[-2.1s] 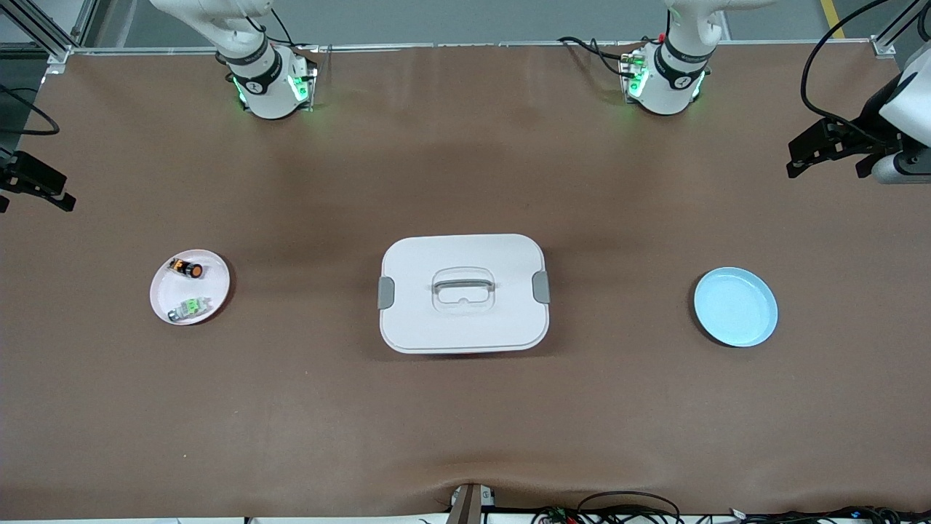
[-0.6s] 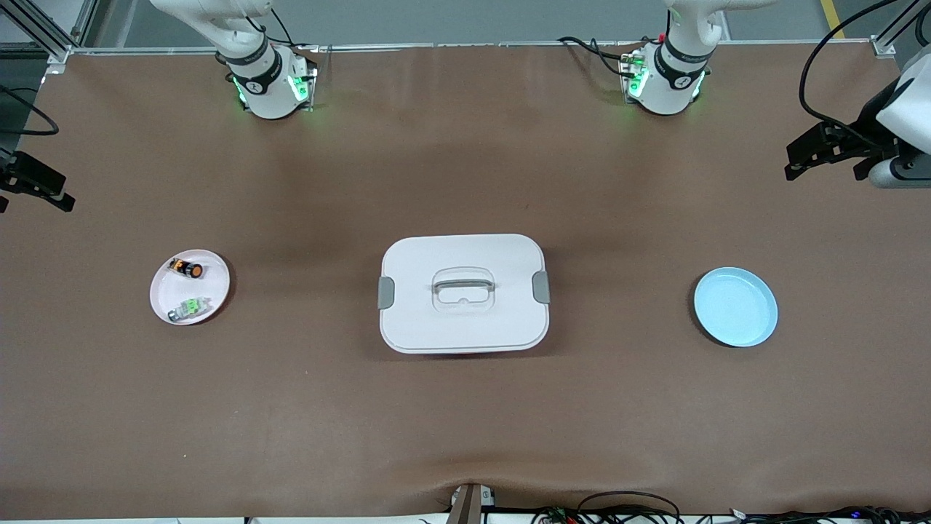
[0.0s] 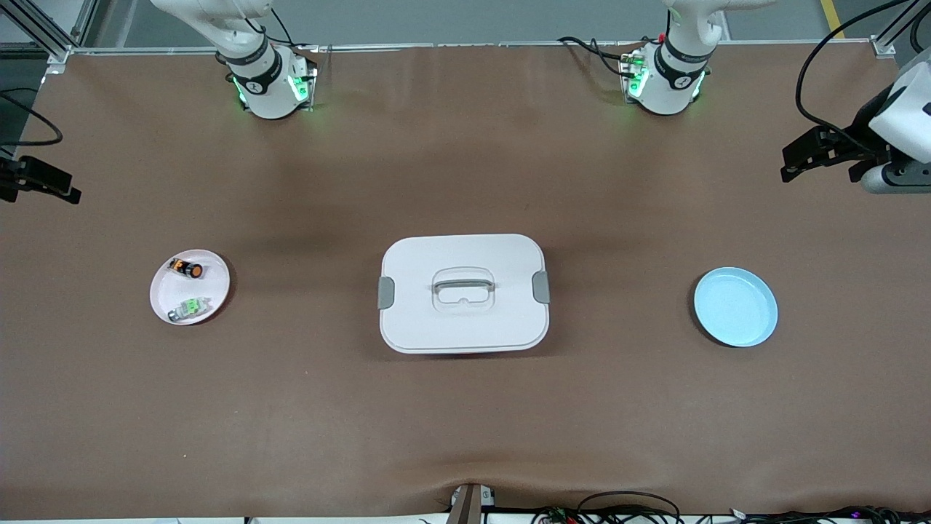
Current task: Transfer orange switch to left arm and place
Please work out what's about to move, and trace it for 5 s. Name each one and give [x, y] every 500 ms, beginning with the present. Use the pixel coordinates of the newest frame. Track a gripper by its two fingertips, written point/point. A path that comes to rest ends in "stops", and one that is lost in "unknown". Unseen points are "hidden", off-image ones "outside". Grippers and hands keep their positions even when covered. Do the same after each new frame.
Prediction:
robot's right gripper: [18, 197]/[77, 199] [61, 228]/[110, 232] [112, 238]/[152, 244] [131, 241]/[167, 248] [145, 259]/[180, 266] [157, 262]/[191, 269] [161, 262]/[194, 269] [166, 265]/[199, 270] [168, 266]/[201, 271] stops

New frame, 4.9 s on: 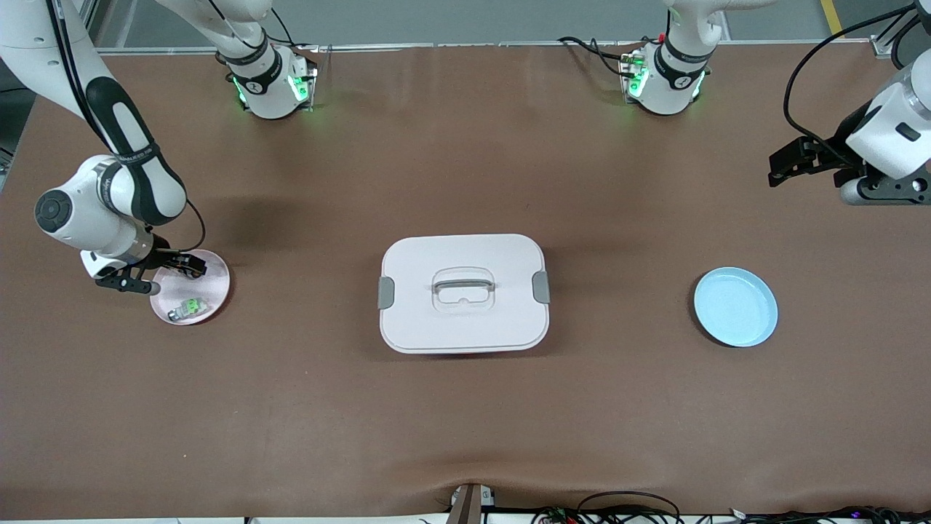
orange and black switch: [186, 268] [186, 268] [186, 266] [184, 253] [195, 225] [211, 197] [276, 175] [351, 158] [422, 159] [458, 165] [486, 170]
robot's left gripper: [772, 182]/[832, 182] [774, 183]/[835, 183] [776, 186]/[836, 186] [776, 187]/[836, 187] [776, 193]/[836, 193] [754, 195]/[809, 195] [685, 178]/[734, 181] [603, 161]/[650, 168] [542, 160]/[585, 171] [518, 143]/[559, 153] [533, 129]/[571, 138]
robot's right gripper: [171, 266]/[201, 271] [174, 267]/[200, 270] [171, 270]/[197, 272] [169, 255]/[196, 256] [170, 220]/[199, 223] [190, 190]/[221, 199] [257, 160]/[287, 176] [338, 140]/[364, 160] [413, 137]/[434, 161] [476, 145]/[492, 173] [506, 159]/[518, 190]

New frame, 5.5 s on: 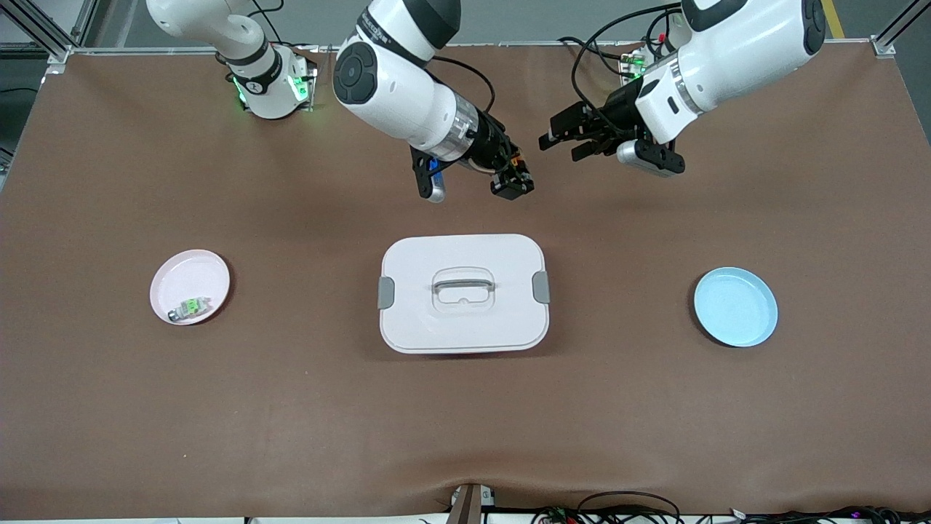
orange and black switch: [512, 176] [512, 176] [512, 176] [512, 176] [512, 176] [518, 179] [530, 183] [563, 198] [649, 223] [718, 244] [752, 261]
robot's left gripper: [540, 145]/[570, 155] [528, 155]/[556, 165] [516, 169]/[542, 178] [508, 179]/[529, 185] [509, 180]/[525, 185] [512, 182]/[528, 187] [524, 190]/[540, 195] [555, 206]/[572, 210] [643, 230]/[663, 234] [715, 253]/[735, 260] [755, 270]/[773, 282]
robot's right gripper: [519, 156]/[530, 188] [520, 156]/[530, 188] [520, 156]/[530, 188] [519, 157]/[530, 189] [519, 156]/[529, 189] [522, 158]/[532, 190] [520, 156]/[533, 199] [517, 157]/[530, 200] [484, 144]/[501, 188] [391, 125]/[422, 162] [301, 126]/[340, 151]

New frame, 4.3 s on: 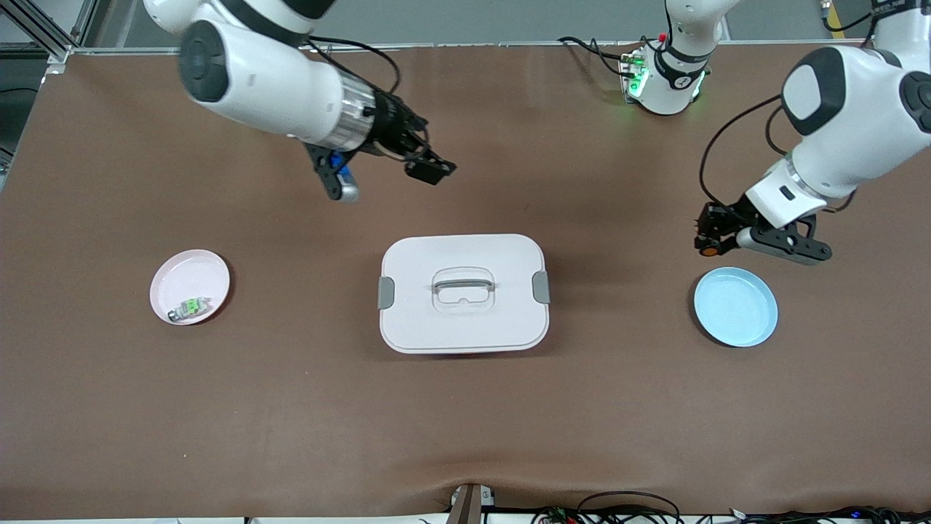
orange and black switch: [707, 239] [741, 255] [775, 272] [760, 283] [746, 292] [738, 295] stops
robot's left gripper: [697, 246]/[717, 251] [743, 267]/[763, 278] [770, 272]/[787, 286] [764, 286]/[778, 302] [747, 299]/[758, 315] [731, 300]/[736, 317] [727, 297]/[731, 314] [730, 294]/[736, 315] [746, 299]/[766, 335] [781, 301]/[815, 341] [776, 309]/[827, 334]
robot's right gripper: [424, 127]/[451, 168] [328, 124]/[365, 153] [246, 141]/[289, 159] [179, 153]/[228, 162] [115, 167]/[166, 170] [75, 173]/[129, 175] [56, 171]/[111, 175] [63, 182]/[118, 185] [58, 182]/[112, 186] [43, 181]/[98, 186] [29, 182]/[87, 188]

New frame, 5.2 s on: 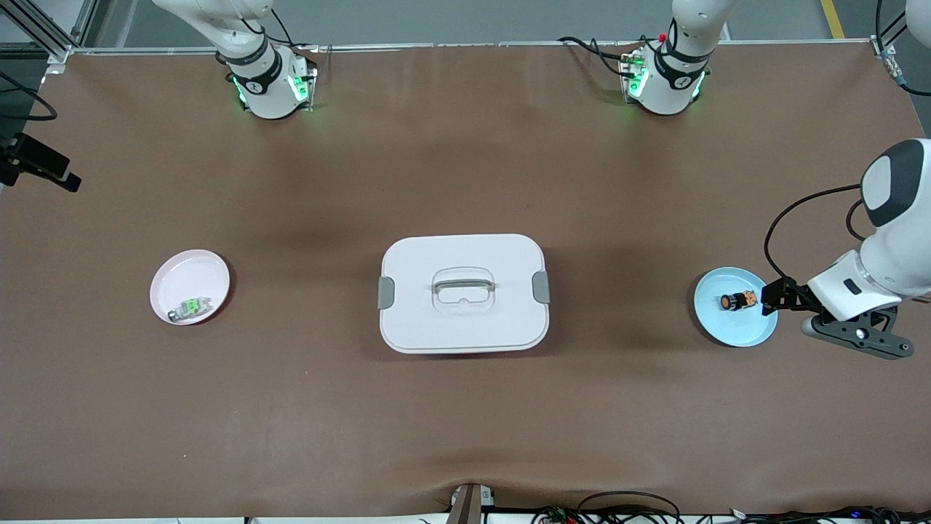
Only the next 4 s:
robot's left gripper: [767, 312]/[820, 328] [749, 306]/[800, 301] [743, 304]/[794, 297] [757, 296]/[813, 292] [758, 269]/[818, 260] [785, 206]/[850, 202] [792, 169]/[858, 168] [795, 150]/[860, 150] [792, 152]/[857, 152]

